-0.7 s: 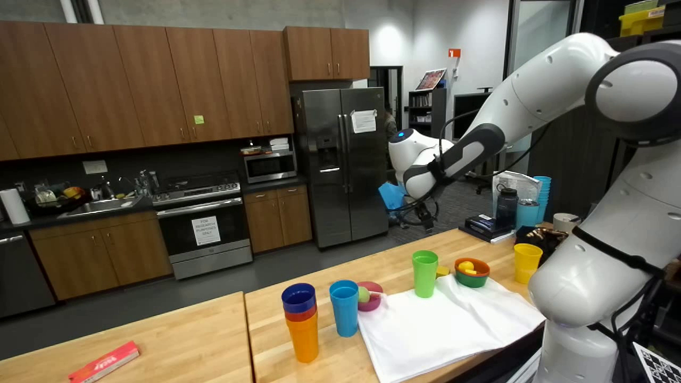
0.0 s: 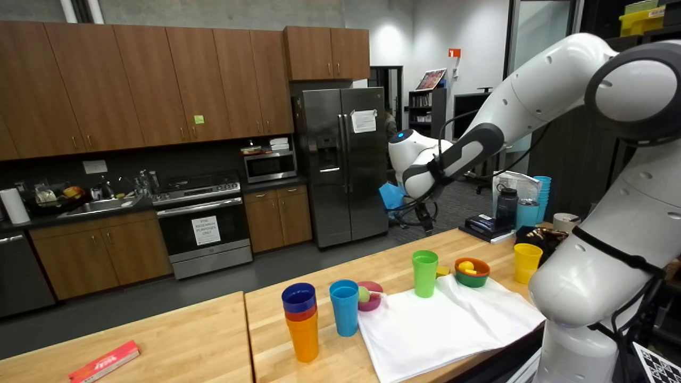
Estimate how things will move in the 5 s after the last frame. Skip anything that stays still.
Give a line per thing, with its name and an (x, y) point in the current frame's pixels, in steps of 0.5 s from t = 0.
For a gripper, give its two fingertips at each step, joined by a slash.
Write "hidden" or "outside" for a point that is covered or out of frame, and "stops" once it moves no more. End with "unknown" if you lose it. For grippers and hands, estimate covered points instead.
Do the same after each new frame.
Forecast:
gripper: (428, 234)/(420, 217) (431, 238)/(430, 221) (439, 229)/(446, 216) (438, 229)/(450, 219) (438, 229)/(450, 219) (440, 232)/(456, 226) (443, 232)/(467, 235) (419, 223)/(443, 233) (402, 216)/(423, 227) (410, 218)/(432, 222) (417, 221)/(440, 221)

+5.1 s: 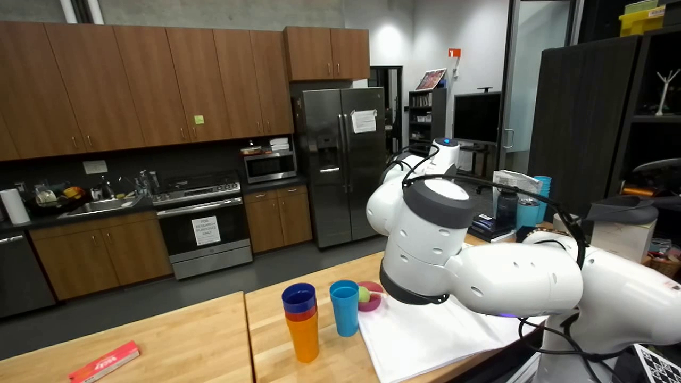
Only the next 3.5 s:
gripper: (417, 221)/(440, 221) (419, 226)/(442, 223) (425, 228)/(447, 223) (440, 225)/(461, 217) (442, 229)/(463, 220) (448, 241)/(471, 235) (459, 254)/(482, 246) (455, 254)/(477, 246)

